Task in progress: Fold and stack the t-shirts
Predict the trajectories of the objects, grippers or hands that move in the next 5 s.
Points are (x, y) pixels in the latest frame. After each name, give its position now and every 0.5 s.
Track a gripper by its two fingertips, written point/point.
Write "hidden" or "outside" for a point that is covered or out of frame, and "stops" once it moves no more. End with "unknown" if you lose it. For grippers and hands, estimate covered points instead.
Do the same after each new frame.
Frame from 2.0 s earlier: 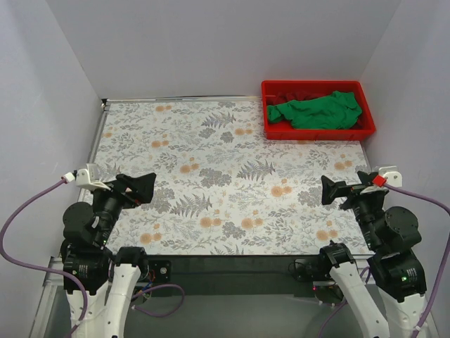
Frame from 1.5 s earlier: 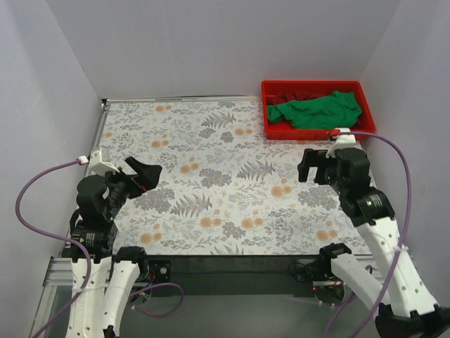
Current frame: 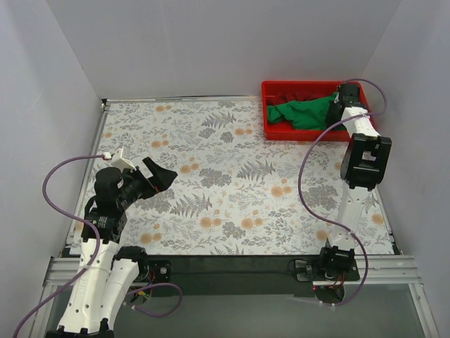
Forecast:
green t-shirt: (320, 112) (313, 109) (290, 109) (223, 133) (211, 167) (225, 177) (225, 177) (225, 177) (225, 177) (225, 177) (213, 158)
robot's left gripper: (157, 180)/(177, 172) (157, 178)/(177, 170) (158, 175)/(178, 167) (159, 172)/(178, 165) (166, 175)/(183, 168) (203, 186)/(222, 188) (224, 203)/(239, 215) (225, 192)/(240, 204) (236, 192)/(250, 204) (245, 185)/(247, 187) (203, 107)/(206, 108)
robot's right gripper: (328, 126)/(330, 126) (333, 97)/(335, 97) (286, 71)/(288, 71) (235, 59)/(236, 58) (267, 148)/(286, 150) (271, 168)/(291, 167) (275, 182)/(295, 180) (276, 186)/(296, 184) (277, 187)/(297, 185) (279, 187)/(299, 185) (273, 173)/(292, 167)

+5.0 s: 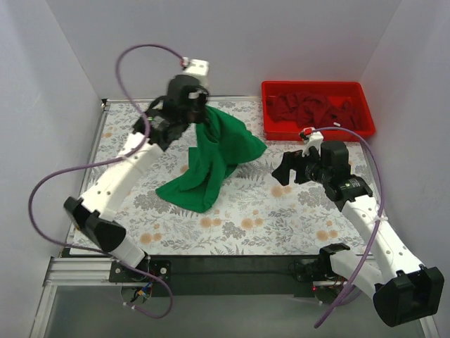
green t-shirt: (213, 158) (175, 168) (175, 168) (191, 184) (202, 198) (202, 198) (202, 197) (200, 195) (200, 193) (199, 190) (199, 187)
robot's left gripper: (203, 107)/(206, 108) (126, 146)/(142, 137) (179, 186)/(196, 182) (201, 198)/(204, 197) (208, 211)/(223, 210) (204, 196)/(220, 194) (206, 193)/(211, 193) (188, 160)/(191, 160) (183, 148)/(185, 148) (179, 117)/(198, 117) (176, 168)/(193, 166)
robot's right gripper: (273, 173)/(292, 167) (260, 177)/(275, 171) (257, 183)/(272, 176) (258, 189)/(273, 183) (259, 188)/(274, 181) (259, 187)/(274, 181) (259, 188)/(274, 182) (255, 185)/(269, 180) (249, 181)/(263, 177) (252, 177)/(267, 173) (245, 189)/(259, 183)

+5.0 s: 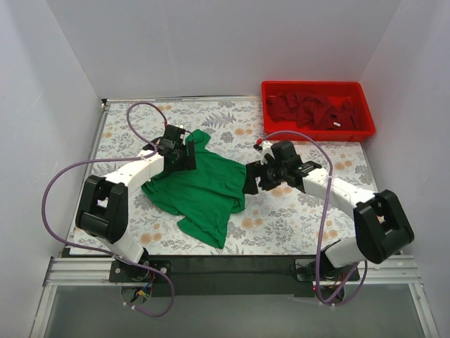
green t-shirt: (199, 187) (200, 187) (215, 182) (221, 186) (224, 189) (224, 189) (222, 188) stops
robot's left gripper: (175, 169)/(192, 167) (161, 180)/(177, 177) (159, 188)/(169, 184) (158, 191)/(167, 187) (191, 161)/(207, 161) (200, 160)/(214, 165) (174, 151)/(186, 152) (174, 145)/(188, 144) (180, 150)/(191, 150) (185, 148)/(193, 148) (186, 148)/(188, 148)
robot's right gripper: (243, 190)/(258, 185) (233, 201)/(240, 198) (250, 166)/(251, 166) (247, 210)/(257, 202) (268, 185)/(282, 181) (263, 192)/(278, 190) (264, 203)/(278, 201) (264, 203)/(278, 202) (264, 203)/(278, 202) (264, 203)/(278, 201) (261, 180)/(276, 178)

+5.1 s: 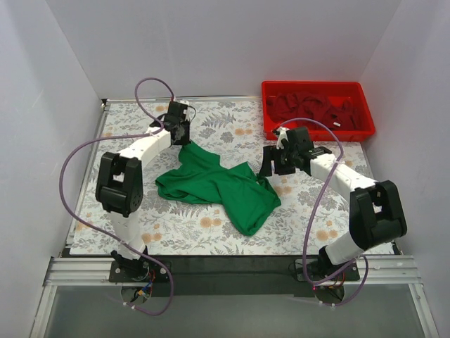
green t-shirt: (219, 186) (213, 180) (217, 166) (225, 170) (226, 170) (226, 170) (228, 176) (233, 191) stops
robot's left gripper: (183, 142)/(185, 142) (169, 129)/(172, 129) (135, 128)/(137, 127) (141, 148)/(144, 147) (143, 154)/(145, 153) (139, 155)/(142, 154) (141, 155)/(143, 154) (139, 157)/(141, 156) (140, 160)/(143, 159) (144, 160)/(147, 159) (145, 160)/(148, 159)
robot's right gripper: (260, 174)/(274, 172) (265, 178)/(267, 178) (318, 170)/(325, 173) (285, 169)/(297, 170) (282, 186)/(283, 186) (284, 199)/(295, 201) (282, 186)/(291, 188) (285, 223)/(292, 225) (284, 166)/(294, 164) (279, 172)/(289, 168) (274, 174)/(284, 170)

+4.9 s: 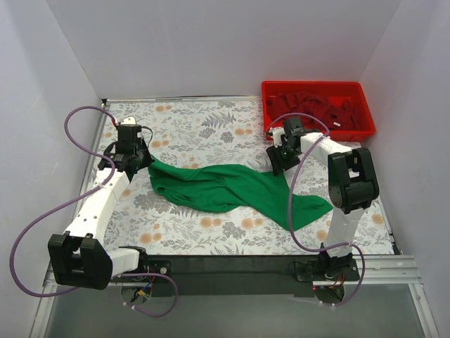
green t-shirt: (233, 191) (233, 191) (230, 158) (234, 108) (205, 152) (217, 198) (224, 203) (226, 199) (226, 200) (226, 209) (226, 212)
robot's left gripper: (145, 160)/(148, 159) (146, 161)/(148, 160) (136, 120)/(139, 119) (84, 55)/(87, 53) outside (119, 92)/(123, 91) (157, 124)/(159, 124) (160, 125)/(162, 125) (156, 131)/(159, 130) (154, 152)/(156, 151) (156, 172)/(158, 171)
robot's right gripper: (275, 174)/(284, 170) (275, 173)/(279, 171) (289, 129)/(290, 128) (368, 65)/(370, 65) (379, 104)/(382, 103) (325, 124)/(327, 124) (307, 146)/(308, 145) (306, 144)/(308, 143) (310, 148)/(311, 147) (309, 160)/(310, 160) (306, 175)/(307, 175)

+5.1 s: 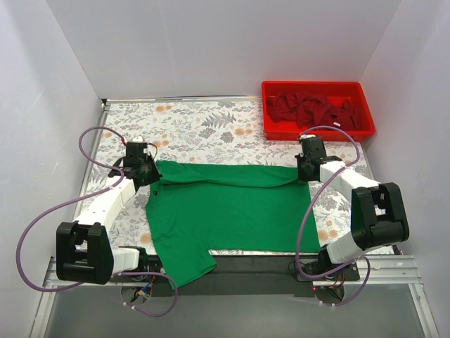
green t-shirt: (226, 212) (226, 212) (226, 212) (228, 211) (231, 204) stops
robot's left gripper: (156, 177)/(159, 176) (146, 183)/(161, 175) (156, 172)/(165, 168) (155, 172)/(158, 170) (154, 165)/(160, 161) (156, 159)/(165, 152) (159, 159)/(161, 158) (154, 162)/(157, 160) (147, 151)/(160, 144) (155, 162)/(170, 156) (179, 163)/(195, 160)
robot's right gripper: (303, 178)/(306, 177) (295, 181)/(311, 181) (301, 171)/(308, 173) (302, 170)/(306, 172) (303, 161)/(309, 163) (303, 157)/(309, 159) (302, 159)/(308, 161) (303, 158)/(309, 160) (302, 154)/(308, 156) (302, 175)/(307, 177) (301, 169)/(310, 172)

